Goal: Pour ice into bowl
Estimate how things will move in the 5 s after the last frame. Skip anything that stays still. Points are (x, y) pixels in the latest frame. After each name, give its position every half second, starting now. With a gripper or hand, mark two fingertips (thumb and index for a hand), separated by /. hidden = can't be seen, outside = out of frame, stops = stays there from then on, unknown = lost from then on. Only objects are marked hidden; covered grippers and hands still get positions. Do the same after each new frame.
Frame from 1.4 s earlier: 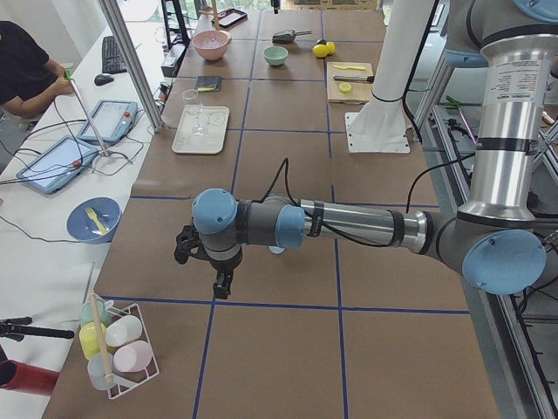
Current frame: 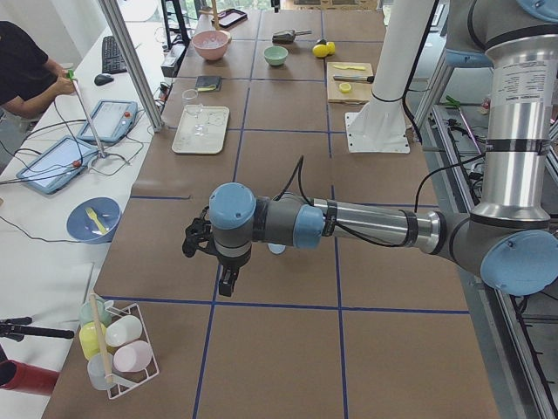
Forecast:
green bowl: (276, 56) (276, 56) (276, 56) (276, 56) (276, 56) (276, 56) (275, 60) (272, 76) (269, 92) (270, 112) (271, 133)
robot's left gripper: (230, 289)/(240, 258) (224, 277)/(239, 248) (222, 264)/(240, 237) (228, 265)/(245, 239) (229, 265)/(245, 238) (230, 264)/(246, 237) (231, 263)/(247, 236) (233, 261)/(249, 233) stops
robot's right gripper: (276, 13)/(272, 8) (277, 14)/(273, 10) (276, 16)/(273, 12) (277, 35)/(274, 29) (273, 53)/(272, 46) (274, 57)/(273, 52) (273, 55)/(273, 55) (270, 57)/(270, 57) (272, 90)/(272, 90) (272, 119)/(272, 118) (276, 134)/(276, 133)

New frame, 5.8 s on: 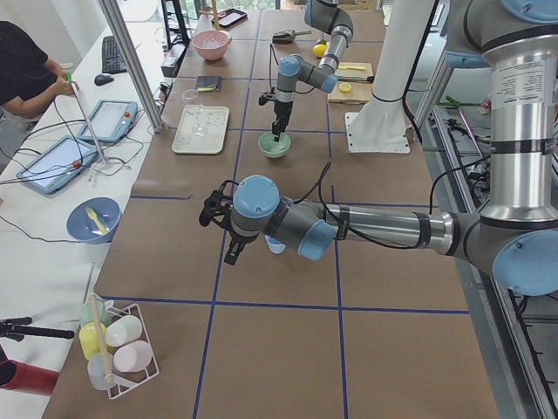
robot's left gripper: (233, 256)/(246, 228) (237, 235)/(246, 210) (260, 230)/(264, 206) (276, 232)/(280, 207) (287, 244)/(288, 221) (299, 249)/(297, 226) (294, 249)/(293, 226) (288, 254)/(287, 232) (287, 253)/(287, 232) (282, 255)/(282, 234) (276, 259)/(275, 237)
robot's right gripper: (277, 142)/(281, 137) (271, 118)/(278, 113) (257, 94)/(265, 90) (257, 92)/(264, 88) (257, 91)/(264, 87) (258, 90)/(265, 85) (259, 89)/(266, 85) (258, 87)/(265, 83) stops

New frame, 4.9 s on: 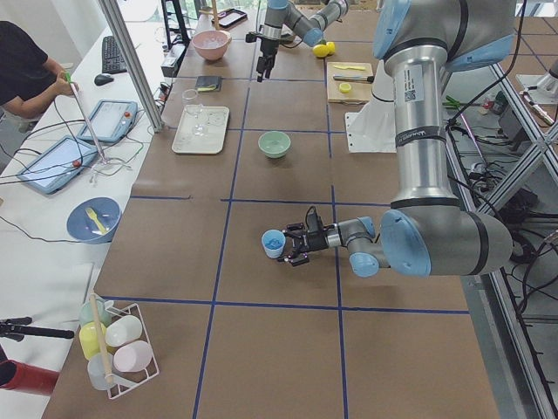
light blue cup: (274, 244) (271, 239) (267, 232) (263, 221) (257, 174) (259, 157) (261, 150) (263, 145) (267, 140) (273, 138) (274, 140)
robot's left gripper: (277, 259)/(276, 238) (274, 258)/(272, 238) (271, 256)/(269, 240) (260, 229)/(262, 215) (251, 181)/(257, 172) (253, 160)/(260, 157) (256, 143)/(262, 148) (256, 137)/(262, 150) (260, 133)/(265, 147) (268, 130)/(272, 146) (268, 122)/(272, 137)
robot's right gripper: (259, 83)/(266, 80) (259, 83)/(266, 79) (259, 83)/(266, 79) (259, 82)/(266, 79) (258, 75)/(265, 72) (257, 71)/(264, 68) stops

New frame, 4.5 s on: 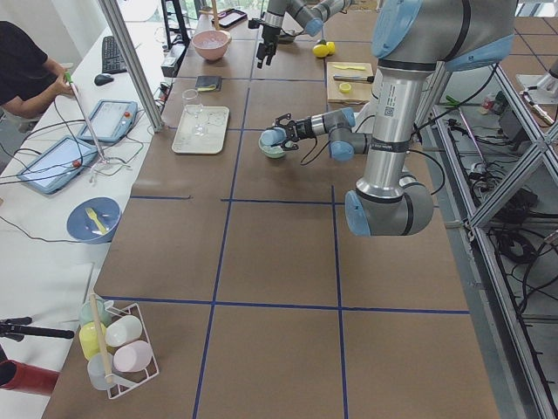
light blue cup: (273, 138) (274, 139) (274, 141) (275, 147) (275, 183) (275, 212) (273, 228) (273, 234) stops
hand on the left: (68, 81)/(72, 86) (66, 74)/(71, 79) (64, 67)/(69, 73) (62, 62)/(68, 68) (65, 65)/(71, 71) stops
robot's left gripper: (268, 131)/(271, 146) (268, 123)/(272, 138) (267, 126)/(273, 136) (268, 151)/(274, 144) (271, 193)/(276, 181) (271, 226)/(275, 212) (270, 243)/(273, 228) stops

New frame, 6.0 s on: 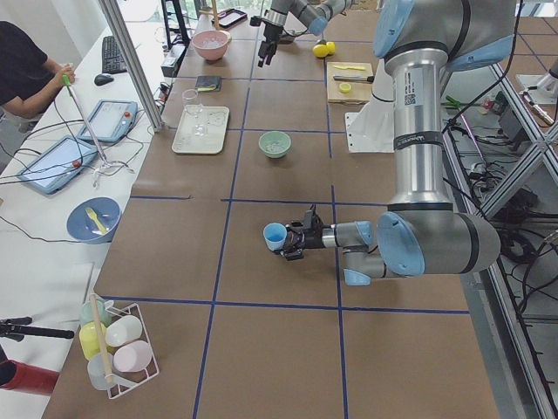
green bowl: (275, 144) (275, 144) (275, 144) (275, 144) (275, 144) (275, 144) (275, 144) (275, 144) (273, 129) (270, 109) (272, 90)
robot's left gripper: (275, 250)/(279, 231) (281, 251)/(288, 231) (298, 255)/(307, 236) (305, 269)/(315, 248) (282, 281)/(294, 260) (236, 279)/(251, 258) (213, 272)/(231, 252) (212, 271)/(230, 250) (212, 271)/(230, 251) (218, 275)/(234, 253) (230, 274)/(240, 248)
robot's right gripper: (260, 69)/(266, 66) (260, 69)/(267, 66) (260, 69)/(267, 66) (268, 79)/(274, 76) (283, 102)/(287, 97) (282, 124)/(286, 116) (276, 138)/(281, 130) (276, 142)/(281, 134) (280, 140)/(280, 139) (275, 117)/(275, 117) (273, 82)/(274, 81)

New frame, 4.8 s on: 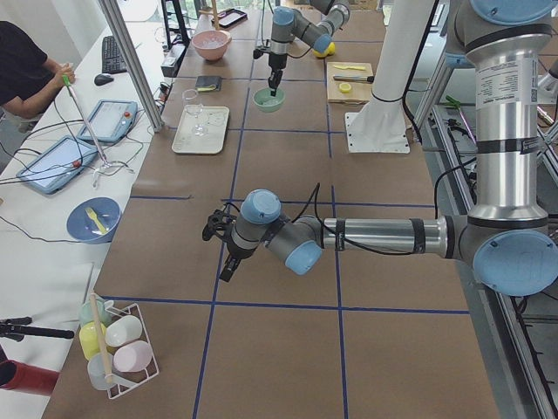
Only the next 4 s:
green bowl: (269, 100) (275, 80) (281, 61) stops
robot's left gripper: (225, 276)/(238, 252) (231, 279)/(239, 251) (230, 283)/(235, 254) (234, 282)/(238, 252) (231, 278)/(237, 248) (231, 276)/(236, 247) (230, 276)/(236, 247) (233, 279)/(238, 250) (235, 290)/(244, 261)
robot's right gripper: (273, 97)/(273, 97) (275, 72)/(275, 72) (280, 58)/(280, 57) (282, 55)/(282, 54) (283, 55)/(283, 55) (283, 57)/(283, 56) (282, 57)/(282, 55) (277, 44)/(278, 40) (272, 30)/(273, 24)

